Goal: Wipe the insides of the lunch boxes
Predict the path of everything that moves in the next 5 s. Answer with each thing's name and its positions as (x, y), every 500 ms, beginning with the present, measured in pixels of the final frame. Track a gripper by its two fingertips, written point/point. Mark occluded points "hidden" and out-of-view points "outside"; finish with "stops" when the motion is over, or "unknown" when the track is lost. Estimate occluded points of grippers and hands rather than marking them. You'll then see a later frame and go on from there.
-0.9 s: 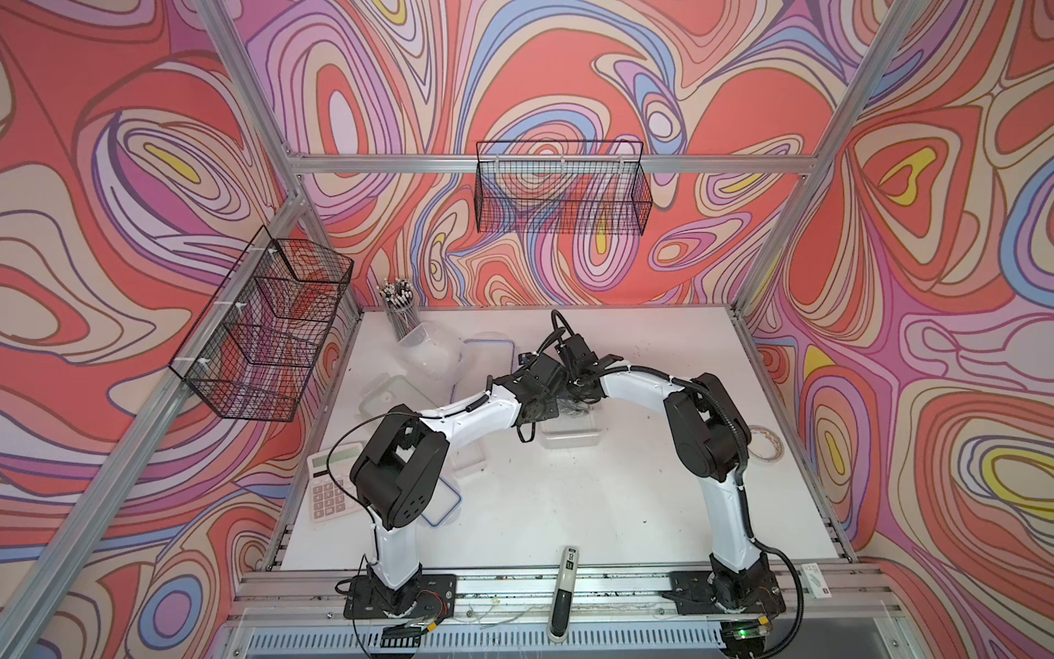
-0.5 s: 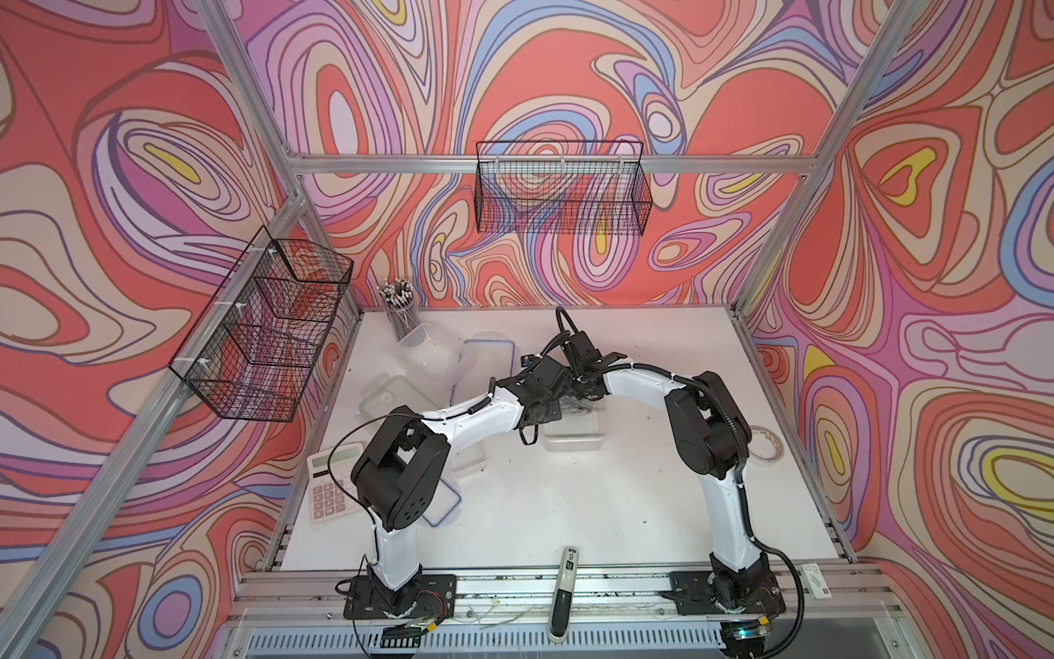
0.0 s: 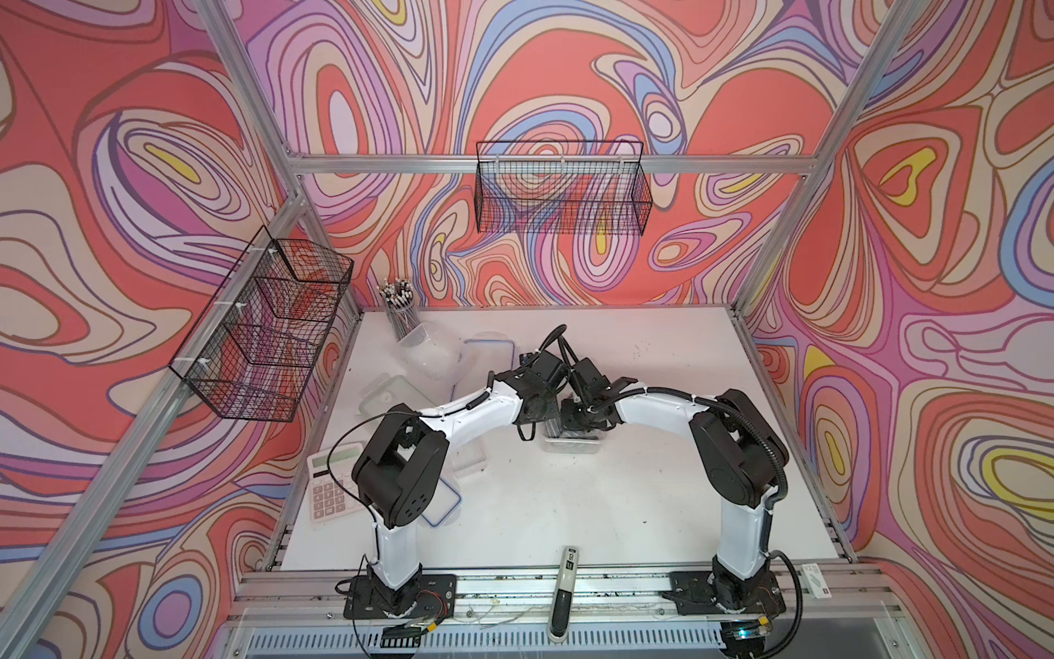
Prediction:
grey striped cloth: (570, 425) (562, 423) (570, 407) (579, 396) (576, 407) (573, 412) (569, 412) (566, 412) (558, 413) (559, 414) (572, 411)
right gripper: (567, 423)/(573, 427) (557, 422)/(563, 425) (567, 404)/(573, 405) (576, 391)/(582, 393) (573, 403)/(579, 405) (570, 409)/(577, 411) (568, 410)/(574, 413) (565, 412)/(572, 415) (556, 412)/(562, 415) (557, 412)/(564, 415) (570, 411)/(577, 414)

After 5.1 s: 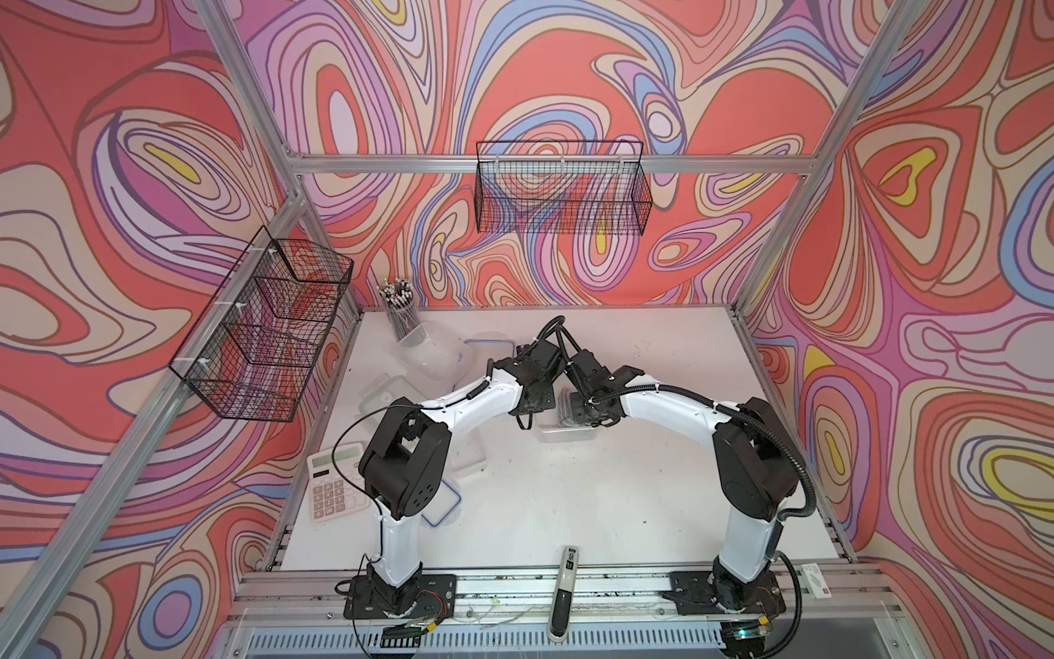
grey striped cloth: (575, 410) (571, 404) (577, 388) (612, 369) (645, 372) (648, 385) stops
left gripper: (534, 400)/(540, 400) (533, 399)/(539, 399) (532, 399)/(538, 399) (532, 399)/(538, 399) (531, 397)/(539, 397) (527, 394)/(541, 393) (487, 394)/(506, 393) (405, 406)/(430, 406) (405, 422)/(433, 422) stops
right gripper: (573, 410)/(580, 414) (569, 400)/(576, 403) (577, 380)/(583, 383) (615, 358)/(620, 361) (644, 355)/(650, 360) (635, 352)/(645, 363) (641, 354)/(650, 367) (655, 376)/(664, 389) (660, 387)/(672, 399) stops

